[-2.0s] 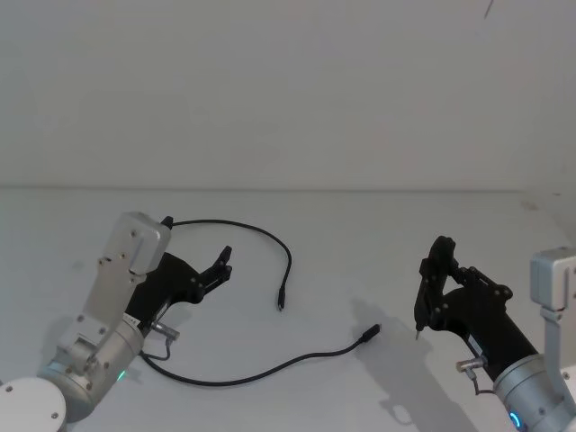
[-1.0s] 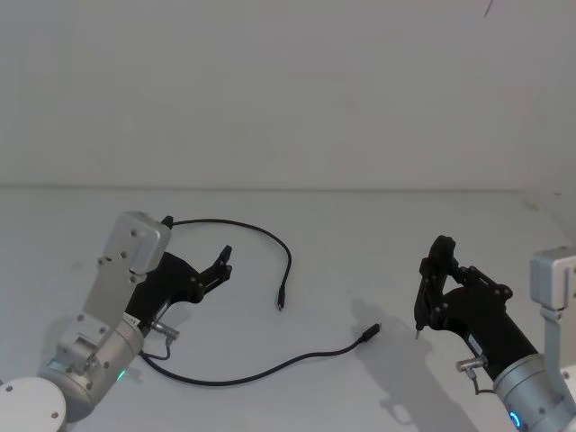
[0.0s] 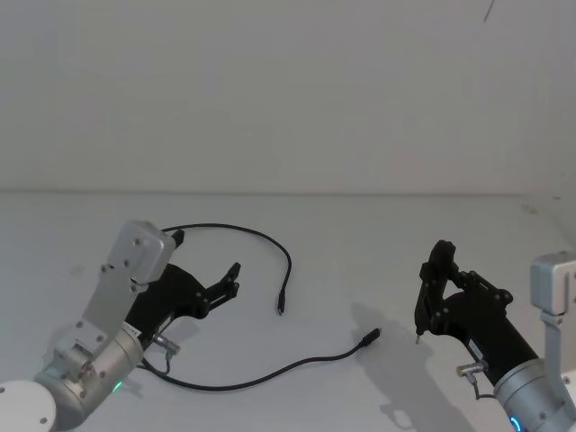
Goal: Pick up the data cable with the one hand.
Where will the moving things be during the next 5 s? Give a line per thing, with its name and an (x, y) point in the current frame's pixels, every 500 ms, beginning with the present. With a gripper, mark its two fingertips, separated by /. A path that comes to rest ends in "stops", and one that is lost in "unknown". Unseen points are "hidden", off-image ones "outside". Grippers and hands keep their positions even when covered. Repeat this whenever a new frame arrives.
robot's left gripper: (183, 229)/(237, 263) (211, 254)/(259, 297) (246, 289)/(284, 341) (263, 303)/(298, 354) (285, 315)/(318, 364) (299, 323)/(331, 373) (302, 334)/(336, 381) (309, 344)/(334, 376) (311, 348)/(332, 374) (312, 351)/(329, 373) (313, 354)/(327, 371)

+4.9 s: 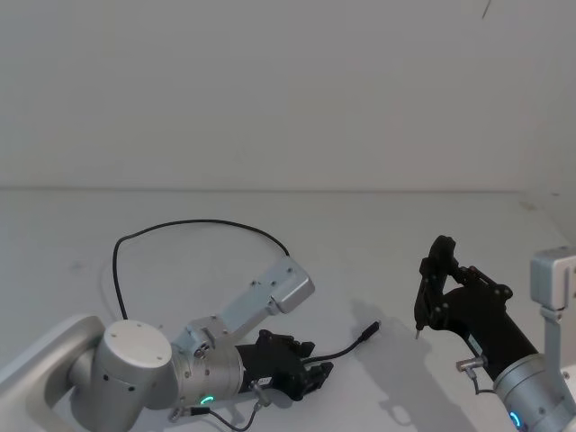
black data cable: (226, 304) (226, 306) (225, 307) (224, 307) (224, 307) (223, 306) (219, 302) (216, 296) stops
black test pen: (432, 283) (432, 285) (432, 287) (432, 288) (433, 287) (436, 276) (445, 252) (448, 232) (449, 210) (435, 204) (420, 203)
robot's left gripper: (313, 353)/(327, 371) (313, 356)/(325, 369) (314, 358)/(322, 367) (315, 359)/(320, 366) (316, 361)/(319, 364) (316, 360)/(319, 364) (310, 343)/(312, 347) (308, 325)/(311, 330) (308, 320)/(310, 325) stops
robot's right gripper: (427, 268)/(444, 263) (427, 268)/(444, 263) (427, 268)/(444, 263) (427, 268)/(444, 263) (427, 268)/(444, 263) (431, 257)/(448, 252) (442, 230)/(459, 227) (445, 211)/(462, 208) (449, 186)/(466, 182) (436, 181)/(452, 178) (420, 180)/(436, 178)

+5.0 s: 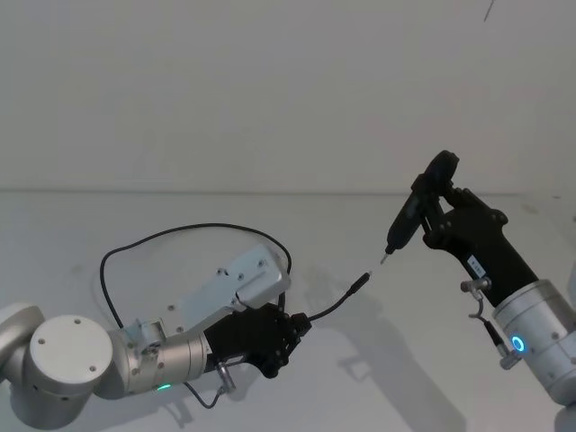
black test pen: (420, 203) (415, 203) (408, 209) (405, 211) (405, 211) (405, 211) (405, 210) (406, 206) (404, 210) (400, 213) (399, 214)
robot's right gripper: (420, 180)/(436, 178) (414, 182)/(430, 181) (405, 191)/(421, 189) (401, 193)/(416, 190) (402, 189)/(417, 187) (402, 188)/(418, 186) (402, 188)/(418, 185) (403, 184)/(419, 182) (402, 187)/(418, 185) (396, 192)/(412, 189) (395, 193)/(411, 190)

